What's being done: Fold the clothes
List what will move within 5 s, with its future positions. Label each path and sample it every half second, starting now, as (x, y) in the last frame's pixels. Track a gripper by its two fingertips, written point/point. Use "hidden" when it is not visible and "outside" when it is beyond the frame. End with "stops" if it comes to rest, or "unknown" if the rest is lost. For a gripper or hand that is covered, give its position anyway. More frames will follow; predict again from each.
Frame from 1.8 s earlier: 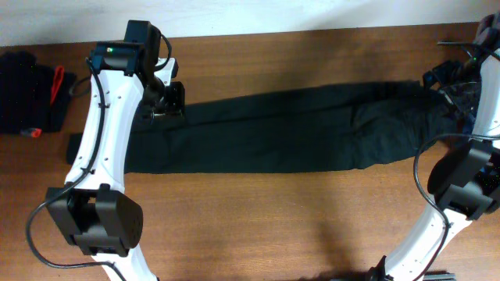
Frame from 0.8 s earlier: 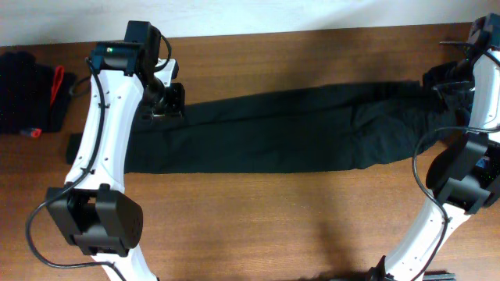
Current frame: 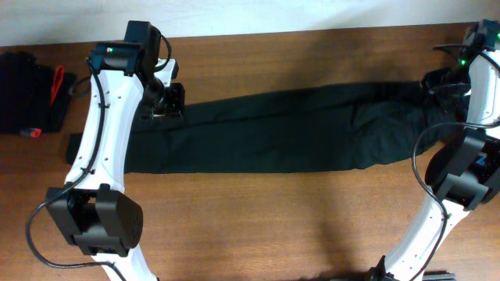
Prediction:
robot's left gripper: (163, 115)/(183, 114) (163, 115)/(183, 114) (163, 115)/(183, 114) (164, 114)/(183, 113) (164, 112)/(184, 111) (164, 111)/(184, 110) (164, 111)/(184, 110) (163, 108)/(185, 107) (162, 107)/(186, 106) (162, 105)/(186, 104) (166, 110)/(189, 109)
robot's right gripper: (425, 106)/(425, 107) (424, 95)/(424, 96) (423, 79)/(423, 80) (424, 75)/(424, 75) (409, 78)/(409, 78) (404, 87)/(405, 87) (398, 74)/(405, 94) (392, 44)/(407, 72) (400, 33)/(423, 60) (367, 64)/(399, 76) (373, 78)/(408, 90)

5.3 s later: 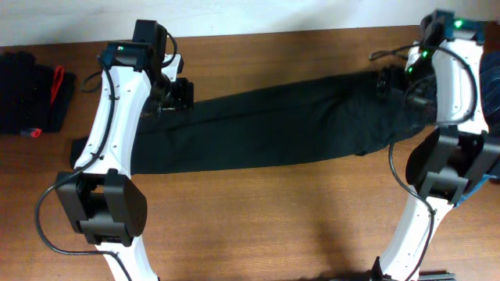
black trousers: (266, 125) (266, 125) (266, 125) (266, 125) (266, 125) (266, 125) (265, 124) (261, 121) (257, 119) stops
robot's left gripper: (166, 107)/(192, 106) (185, 102)/(188, 102) (191, 104)/(208, 116) (193, 113)/(205, 127) (194, 118)/(203, 133) (198, 131)/(198, 131) (196, 125)/(196, 125) (193, 117)/(193, 117) (178, 110)/(178, 110) (179, 100)/(179, 100) (172, 98)/(176, 101)
robot's right gripper: (377, 99)/(412, 111) (374, 97)/(407, 106) (374, 97)/(407, 106) (374, 98)/(407, 106) (374, 97)/(407, 105) (374, 96)/(407, 105) (375, 96)/(408, 105) (377, 91)/(410, 99) (376, 89)/(408, 97) stops

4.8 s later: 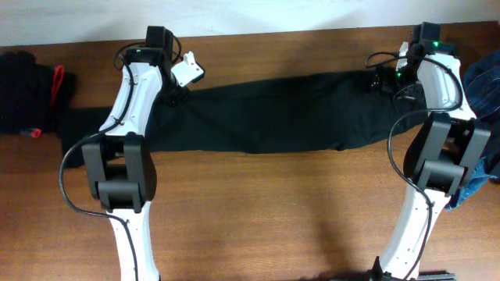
robot's left gripper: (176, 96)/(179, 99) (152, 86)/(167, 93) (188, 75)/(191, 75) (233, 100)/(233, 100) (231, 115)/(231, 115) (213, 124)/(213, 124) (185, 126)/(185, 126) (175, 126)/(175, 126) (173, 126)/(173, 126) (166, 120)/(166, 120) (106, 100)/(109, 99)
robot's right gripper: (374, 91)/(406, 98) (378, 83)/(411, 89) (382, 85)/(392, 87) (318, 95)/(319, 95) (298, 123)/(298, 123) (298, 131)/(298, 130) (321, 124)/(321, 124) (344, 112)/(346, 112) (379, 105)/(380, 105) (375, 110)/(376, 110) (374, 110)/(376, 110)

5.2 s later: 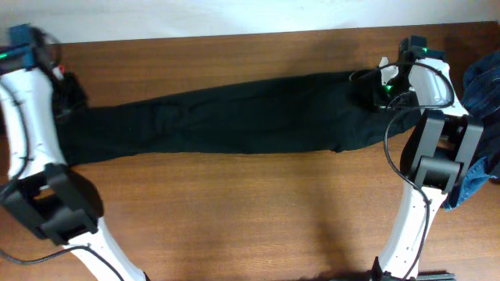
robot's left gripper: (69, 116)/(82, 109) (39, 130)/(66, 122) (48, 132)/(80, 127) (54, 130)/(85, 126) (51, 128)/(82, 124) (51, 130)/(71, 126) (62, 128)/(66, 127) (51, 122)/(52, 122) (53, 135)/(55, 134) (25, 137)/(59, 118) (75, 129)/(81, 127)
robot's right gripper: (373, 110)/(377, 110) (369, 111)/(381, 111) (360, 110)/(391, 112) stops

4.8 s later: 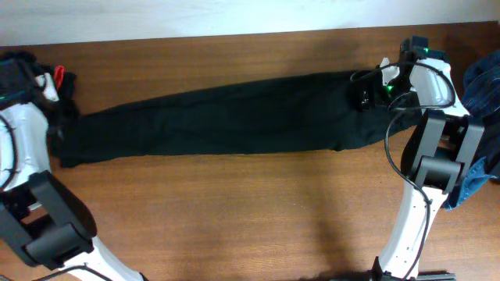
black trousers: (252, 116) (252, 116) (252, 116) (252, 116) (252, 116) (252, 116) (252, 116) (253, 116) (254, 116) (259, 114) (270, 111)
robot's left gripper: (64, 121)/(70, 118) (84, 139)/(89, 136) (88, 145)/(95, 142) (67, 122)/(88, 111) (53, 132)/(86, 109) (50, 157)/(82, 135) (59, 160)/(90, 143) (60, 158)/(92, 144) (76, 153)/(80, 151) (58, 119)/(59, 118) (87, 82)/(89, 82)

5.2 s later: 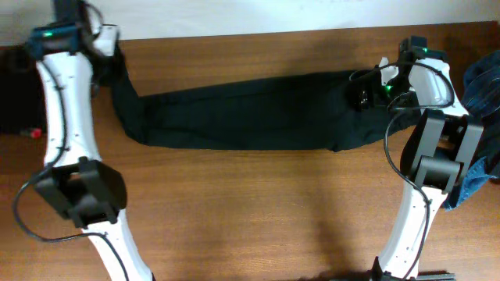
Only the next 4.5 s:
black trousers: (274, 109) (283, 110) (292, 110) (302, 111) (306, 110) stops
robot's left gripper: (112, 78)/(114, 78) (167, 79)/(169, 79) (211, 85)/(213, 86) (247, 98)/(248, 99) (268, 102)/(269, 103) (277, 119)/(278, 119) (268, 113)/(291, 127) (273, 79)/(304, 96) (271, 111)/(271, 111) (280, 138)/(280, 138)

